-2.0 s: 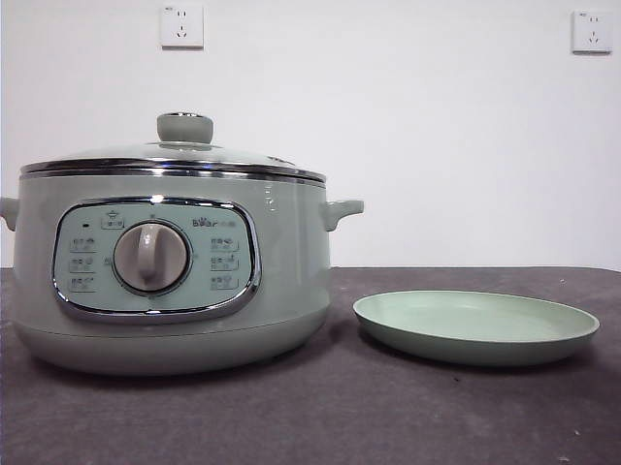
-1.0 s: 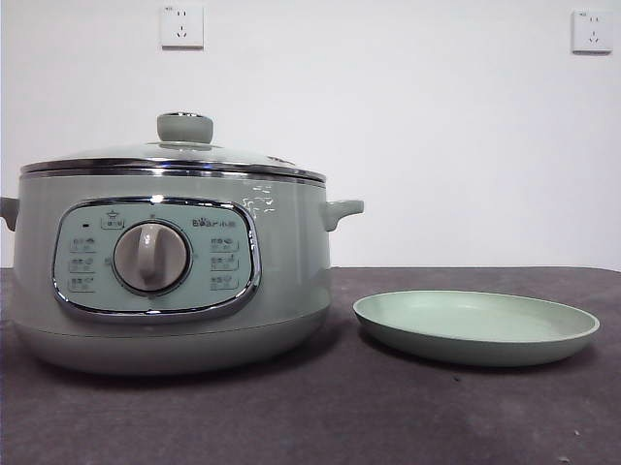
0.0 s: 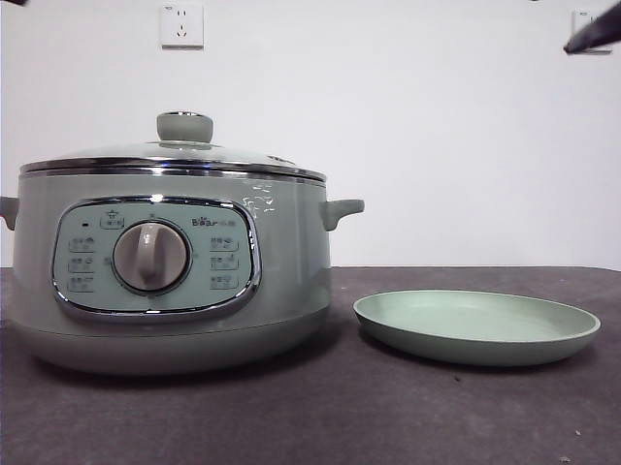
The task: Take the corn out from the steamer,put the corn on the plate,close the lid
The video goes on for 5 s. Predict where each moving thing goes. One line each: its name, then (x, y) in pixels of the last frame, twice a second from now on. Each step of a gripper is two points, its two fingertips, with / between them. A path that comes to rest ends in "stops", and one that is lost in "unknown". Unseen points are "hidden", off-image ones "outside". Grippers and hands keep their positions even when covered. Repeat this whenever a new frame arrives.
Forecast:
glass lid with knob: (174, 156) (174, 156) (174, 156) (174, 156) (171, 137) (167, 56) hidden hidden hidden hidden (146, 2)
yellow corn cob: hidden hidden hidden hidden hidden hidden hidden hidden hidden (372, 48) (438, 206)
left gripper: (23, 4)/(68, 0) (130, 60)/(181, 26) (159, 117)/(217, 92) (166, 140)/(218, 129) (165, 109)/(212, 106) (155, 24)/(202, 16) outside outside outside outside outside
right gripper: (565, 50)/(533, 0) (560, 58)/(534, 0) (560, 61)/(534, 0) (560, 61)/(534, 0) (546, 52)/(518, 0) (464, 42)/(421, 4) (304, 102)/(260, 53) (142, 211)/(226, 212) (150, 269)/(199, 268) (345, 63)/(380, 47) (411, 222)/(448, 207)

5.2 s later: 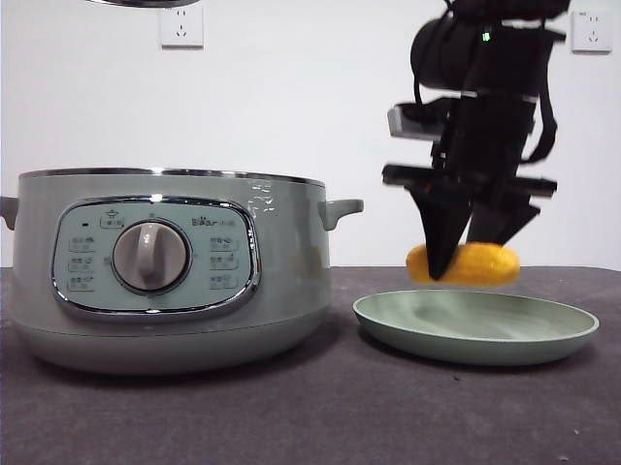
glass lid with knob: (146, 2) (146, 2) (146, 2) (132, 10) (116, 44) (149, 99) (171, 136) (175, 155) stops
yellow corn cob: (463, 264) (465, 305) (469, 314) stops
left gripper: outside outside outside outside outside (137, 65)/(187, 58) (164, 112)/(211, 104) (170, 136)/(217, 129) (168, 138)/(215, 130) (166, 139)/(216, 131) (162, 143)/(219, 133)
right gripper: (436, 280)/(473, 266) (438, 319)/(472, 304) (430, 319)/(490, 310) (426, 259)/(506, 260) (448, 128)/(531, 142) (513, 20)/(589, 42) outside outside outside outside outside

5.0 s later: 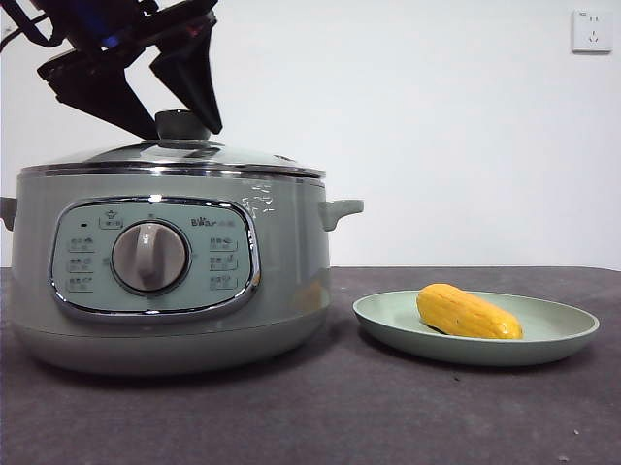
left gripper: (162, 142)/(218, 133) (148, 102)/(213, 85) (96, 20)/(158, 15) outside (0, 73)/(21, 47) outside outside outside outside outside outside
right gripper: outside outside outside (591, 58)/(619, 82) (596, 94)/(619, 119) (600, 110)/(619, 134) (601, 112)/(619, 136) (601, 112)/(619, 136) (606, 103)/(619, 127) (618, 84)/(619, 108) outside

